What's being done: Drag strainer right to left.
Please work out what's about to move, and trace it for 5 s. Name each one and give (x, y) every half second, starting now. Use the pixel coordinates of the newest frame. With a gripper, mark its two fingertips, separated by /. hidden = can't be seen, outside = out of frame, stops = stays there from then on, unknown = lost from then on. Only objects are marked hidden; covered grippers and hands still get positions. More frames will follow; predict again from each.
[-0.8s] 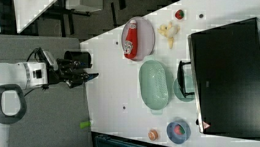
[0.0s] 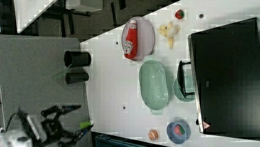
green strainer: (155, 85) (155, 85) (154, 85) (152, 85) (150, 85) (147, 85) (139, 87) (132, 88) (126, 89) (120, 90) (114, 90)
robot gripper: (81, 106)/(93, 125) (124, 92)/(132, 110) (150, 83)/(155, 99) (148, 82)/(153, 97) (147, 80)/(150, 95) (144, 80)/(146, 95) (137, 81)/(139, 95) (130, 82)/(131, 96) (123, 82)/(124, 97) (119, 83)/(120, 96) (114, 83)/(115, 96)

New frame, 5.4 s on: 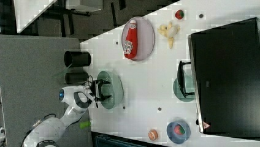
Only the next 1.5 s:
robot gripper: (111, 83)/(111, 96) (95, 79)/(98, 95) (80, 76)/(85, 93) (87, 73)/(95, 92)

